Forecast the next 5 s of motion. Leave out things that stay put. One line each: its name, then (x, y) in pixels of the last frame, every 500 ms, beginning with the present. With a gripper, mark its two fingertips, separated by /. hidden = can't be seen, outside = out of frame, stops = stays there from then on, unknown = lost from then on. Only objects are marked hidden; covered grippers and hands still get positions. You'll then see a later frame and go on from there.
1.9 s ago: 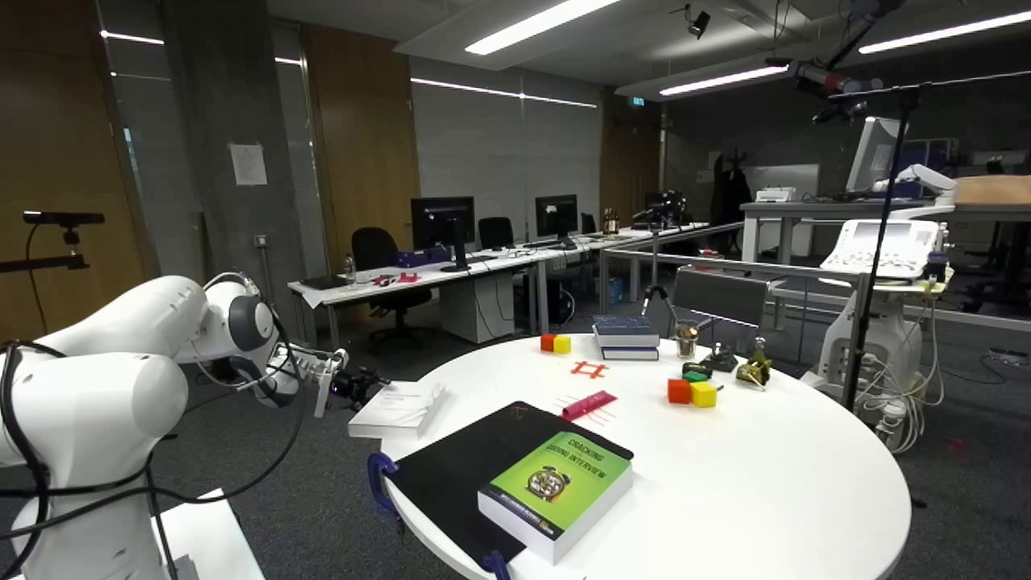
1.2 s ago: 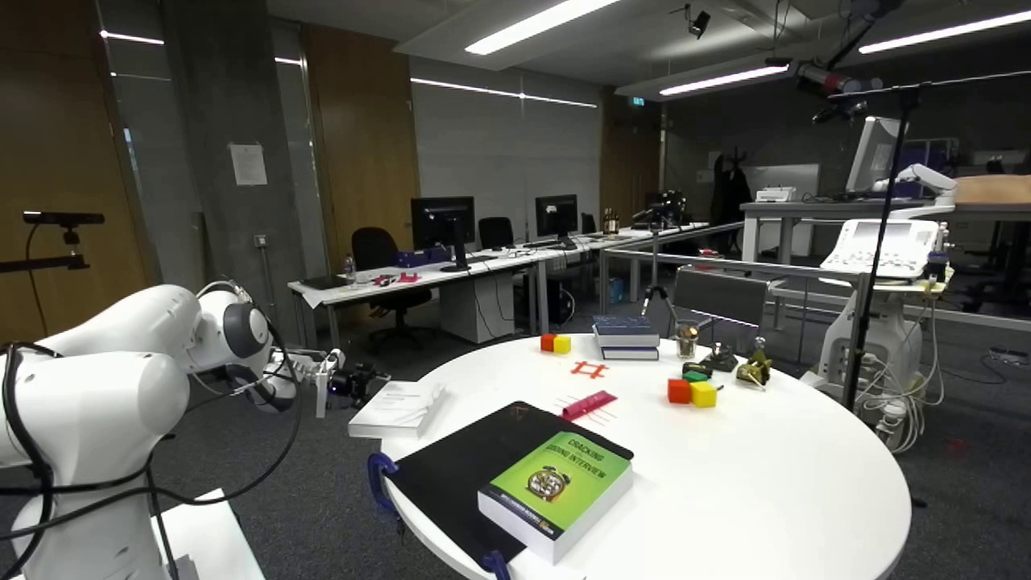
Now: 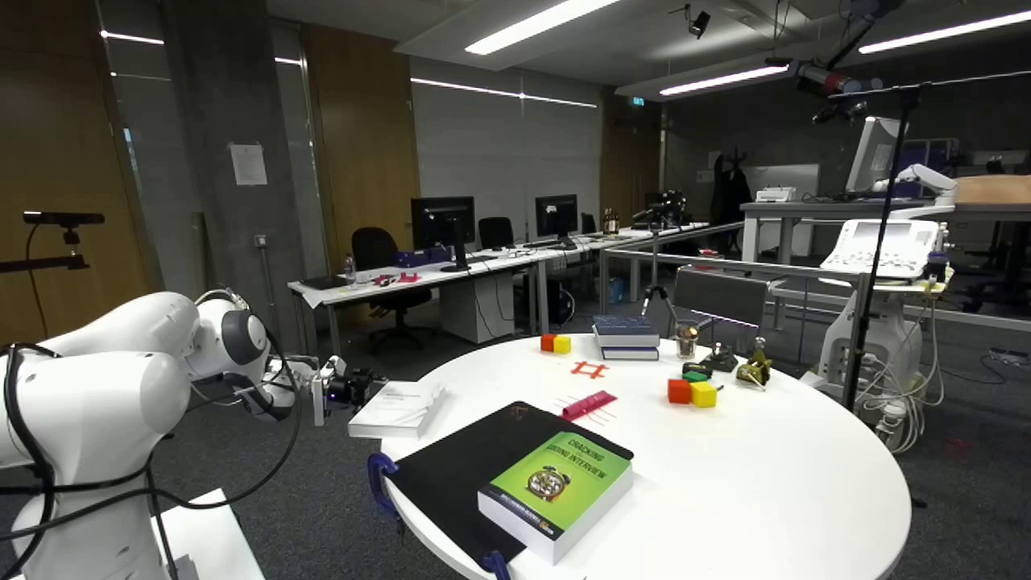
white hardcover book: (398, 409) (398, 409) (398, 409) (398, 409) (396, 409) (393, 407) (388, 404) (387, 399) (390, 385) (400, 367) (431, 359)
gripper: (387, 381)/(387, 407) (387, 381)/(387, 407) (386, 380)/(388, 408) (384, 381)/(386, 408) (385, 394)/(386, 408) (384, 396)/(384, 408) (377, 390)/(377, 402) (374, 383)/(374, 396) (377, 370)/(377, 383) (387, 352)/(388, 365) (418, 345)/(418, 358)

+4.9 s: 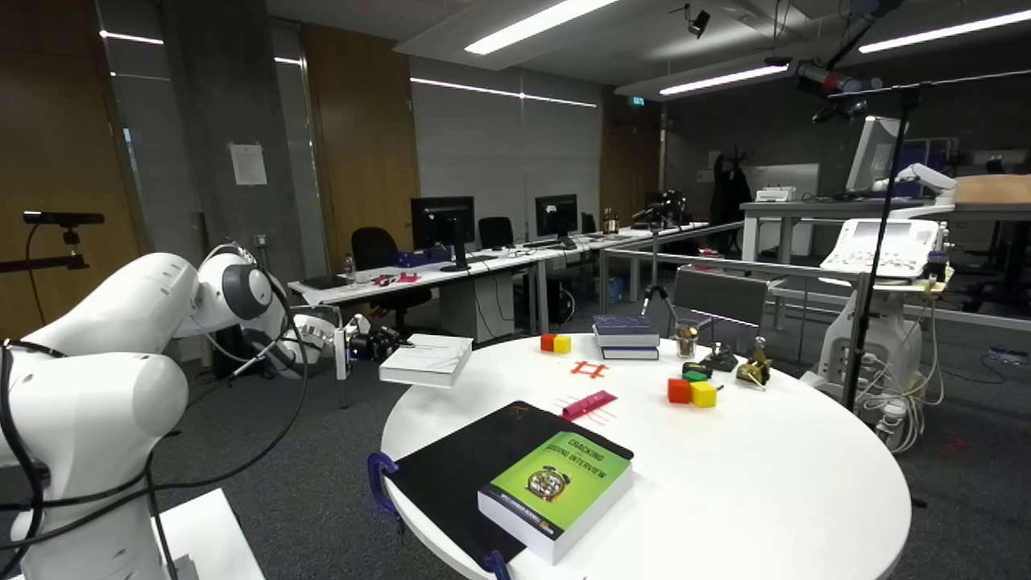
white hardcover book: (427, 359) (460, 358) (488, 360) (508, 377) (514, 412) (520, 418) (526, 425) (530, 429) (530, 430) (533, 442) (543, 459)
gripper: (413, 345)/(413, 358) (447, 343)/(446, 356) (478, 334)/(477, 349) (494, 356)/(492, 371) (497, 384)/(495, 399) (502, 380)/(499, 394) (516, 388)/(511, 400) (518, 392)/(512, 403) (517, 394)/(512, 405) (521, 405)/(515, 415) (535, 417)/(529, 427)

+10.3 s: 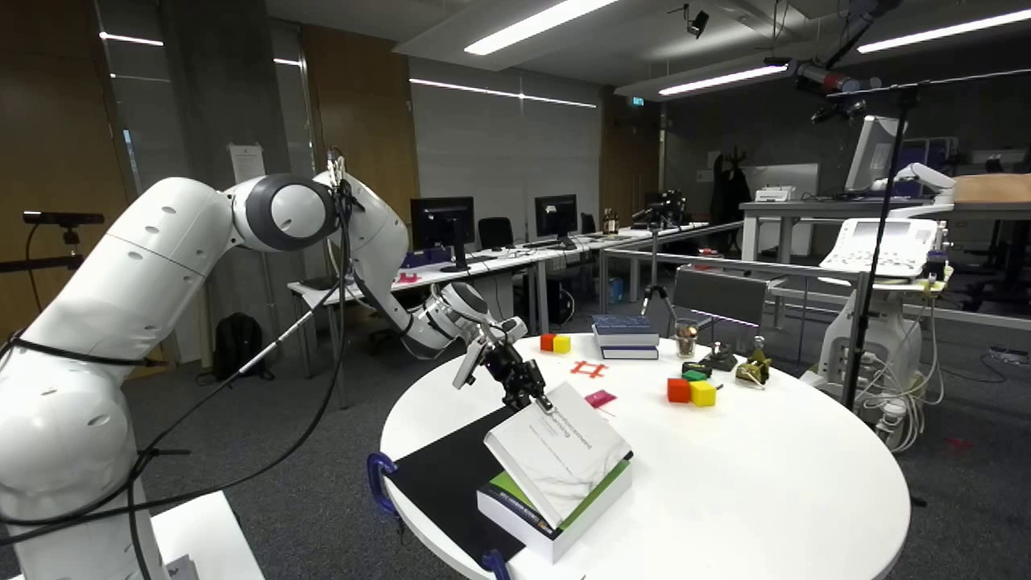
gripper: (552, 412)/(544, 423) (550, 416)/(542, 427) (550, 416)/(542, 427) (550, 416)/(542, 428) (546, 406)/(530, 428) (544, 395)/(526, 417) (542, 389)/(523, 408) (535, 400)/(513, 408) (526, 412)/(500, 411) (514, 426)/(488, 420) (509, 433)/(482, 426)

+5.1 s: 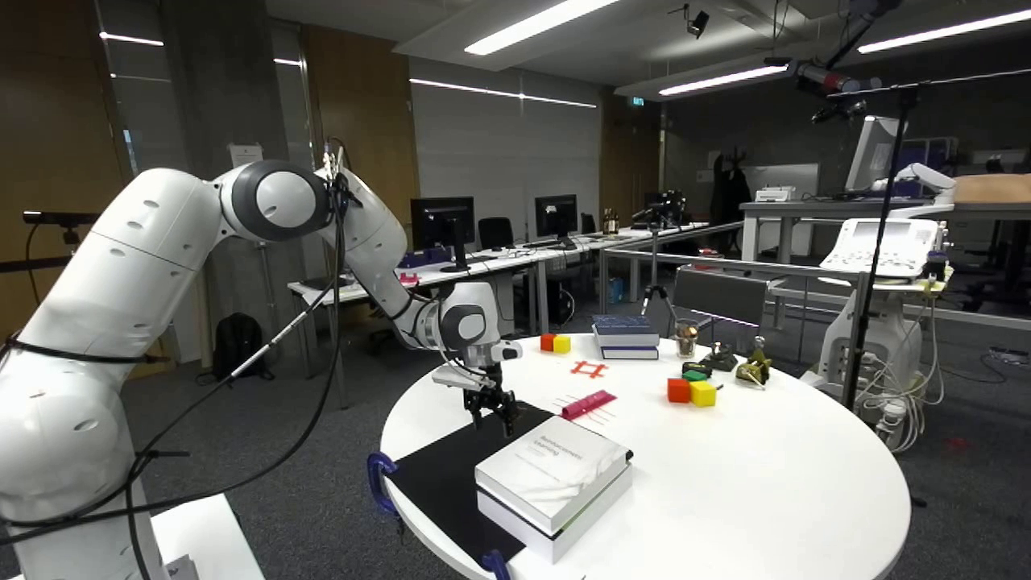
gripper: (509, 436)/(481, 428) (512, 440)/(484, 432) (513, 441)/(484, 432) (514, 445)/(485, 435) (515, 445)/(485, 436) (512, 420)/(483, 412) (541, 380)/(518, 371) (581, 390)/(568, 375) (607, 429)/(610, 406) (618, 459)/(632, 428) (621, 458)/(634, 427)

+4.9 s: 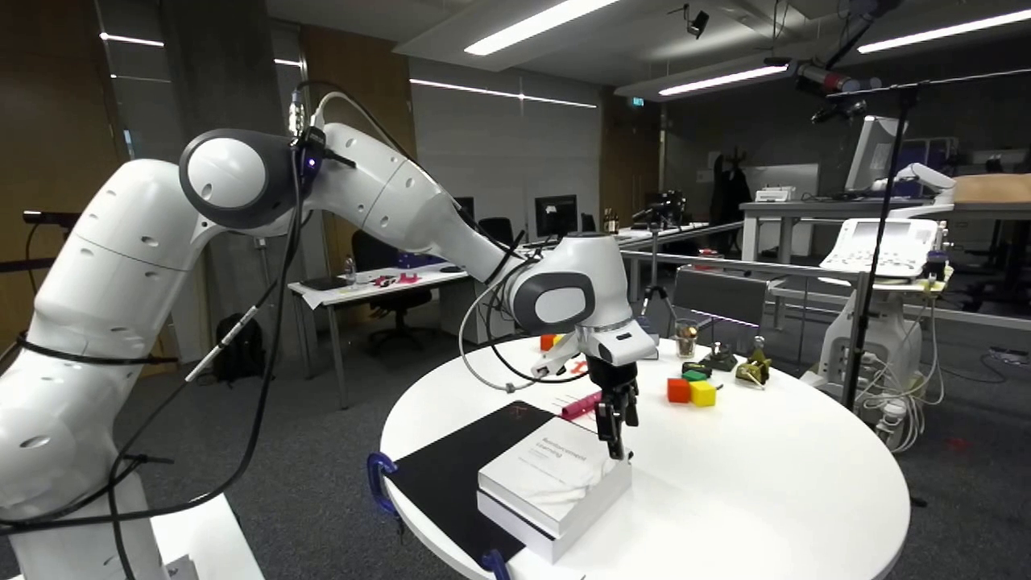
gripper: (621, 458)/(634, 427) (621, 462)/(636, 431) (621, 475)/(645, 445) (619, 503)/(644, 472) (618, 517)/(643, 487) (618, 530)/(638, 498) (610, 520)/(628, 489) (607, 517)/(625, 487) (600, 523)/(622, 494) stops

